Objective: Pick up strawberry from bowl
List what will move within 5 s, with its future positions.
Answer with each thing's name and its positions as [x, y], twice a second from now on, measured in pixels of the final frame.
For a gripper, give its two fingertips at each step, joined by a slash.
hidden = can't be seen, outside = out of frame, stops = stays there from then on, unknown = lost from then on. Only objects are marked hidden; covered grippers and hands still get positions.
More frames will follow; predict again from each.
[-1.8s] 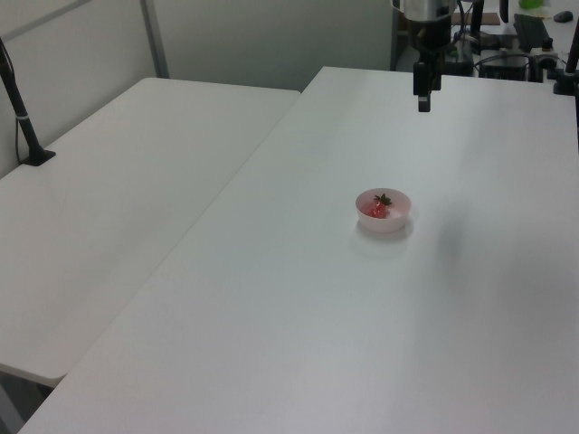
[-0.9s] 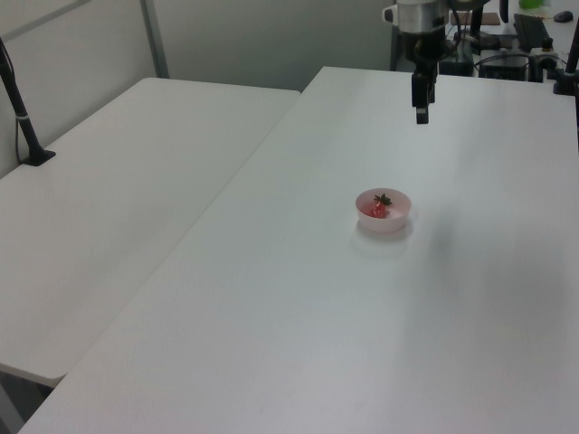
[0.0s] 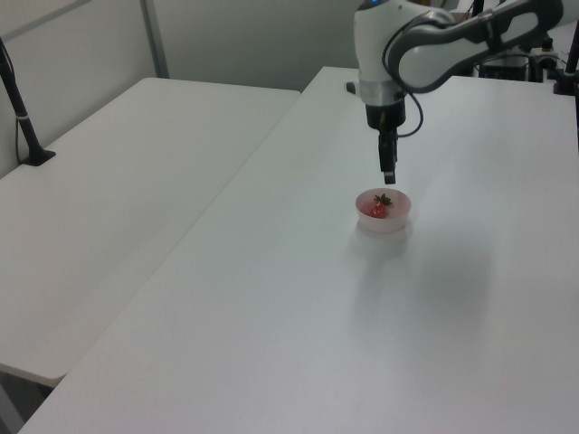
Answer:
red strawberry: [379, 209] [379, 209] [379, 210] [378, 213] [373, 212] [365, 208] [366, 211] [366, 211] [366, 211] [366, 211] [363, 214]
pink bowl: [384, 211] [384, 211] [384, 211] [384, 211] [381, 211] [375, 212] [375, 212] [375, 212] [375, 212] [375, 212] [372, 214]
gripper: [392, 164]/[390, 184] [388, 184]/[386, 203] [381, 199]/[379, 217] [381, 205]/[379, 223] [382, 209]/[380, 222] [372, 197]/[370, 210] [365, 161]/[362, 173] [368, 163]/[364, 175] [376, 188]/[370, 201] [374, 197]/[363, 213] [372, 209]/[360, 227]

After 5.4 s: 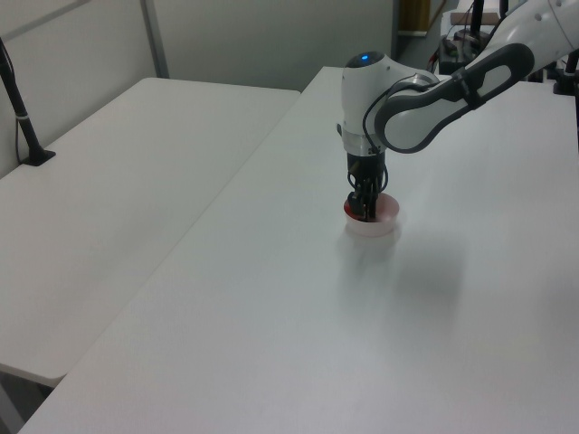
red strawberry: [358, 212] [353, 207] [349, 204] [349, 203] [347, 203] [353, 209] [358, 214] [359, 214] [357, 214] [350, 207] [343, 185]
pink bowl: [371, 214] [367, 213] [364, 213] [363, 212] [362, 212] [362, 212] [362, 212] [362, 212] [361, 212] stops
gripper: [370, 214]/[362, 225] [364, 205]/[357, 215] [361, 202]/[354, 210] [361, 202]/[354, 210] [360, 202]/[355, 210] [362, 197]/[352, 212] [363, 192]/[353, 214] [364, 200]/[357, 222] [363, 210]/[360, 222] [361, 208]/[358, 218] [349, 183]/[345, 193]

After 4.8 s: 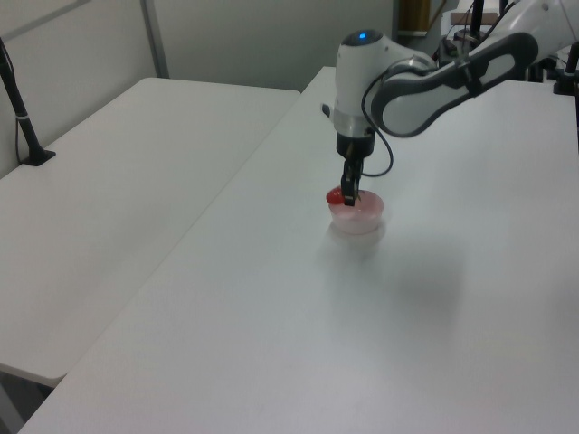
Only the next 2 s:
red strawberry: [342, 195] [346, 165] [367, 160] [370, 163] [371, 165]
gripper: [353, 195]/[349, 205] [357, 164]/[352, 174] [385, 151]/[381, 161] [384, 139]/[374, 158] [406, 88]/[397, 105]

